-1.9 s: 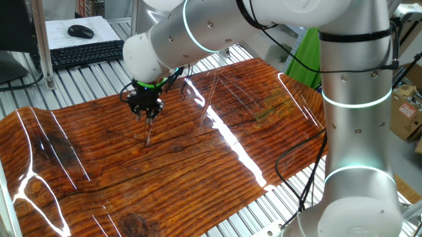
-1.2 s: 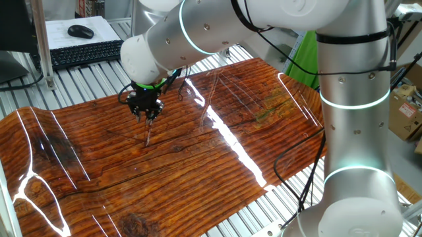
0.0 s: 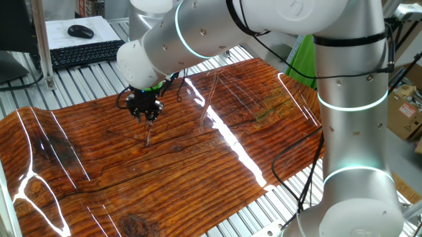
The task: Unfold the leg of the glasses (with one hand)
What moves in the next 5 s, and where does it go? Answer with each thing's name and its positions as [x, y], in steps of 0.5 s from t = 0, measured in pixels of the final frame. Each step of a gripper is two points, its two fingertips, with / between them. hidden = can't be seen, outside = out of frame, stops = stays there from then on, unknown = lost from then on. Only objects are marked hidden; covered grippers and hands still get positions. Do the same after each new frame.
thin-framed eyeglasses: [142, 130] [142, 130] [142, 130] [142, 130] [142, 129] [142, 128] [139, 121] [140, 121] [142, 124] [143, 127] [144, 128]
gripper: [142, 120]/[147, 122] [142, 121]/[147, 123] [143, 122]/[145, 122] [145, 118]/[145, 118] [145, 113]/[146, 114] [144, 113]/[144, 113] [141, 114]/[142, 114] [140, 114]/[141, 114] [137, 115]/[138, 115] stops

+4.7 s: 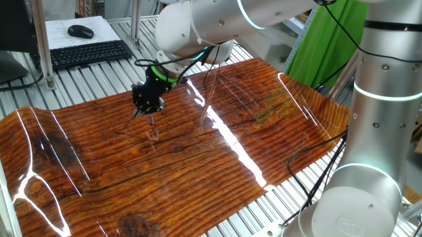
gripper: [137, 115]/[137, 115] [135, 115]/[136, 115] [135, 115]/[135, 116] [133, 115]/[133, 115] [132, 115]/[132, 115] [130, 115]/[131, 116] stops

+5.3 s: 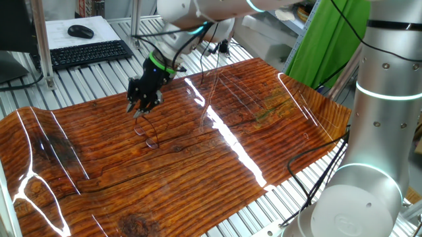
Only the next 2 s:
gripper: [130, 111]/[134, 115] [132, 109]/[136, 113] [134, 106]/[139, 110] [139, 101]/[144, 103] [150, 97]/[150, 97]

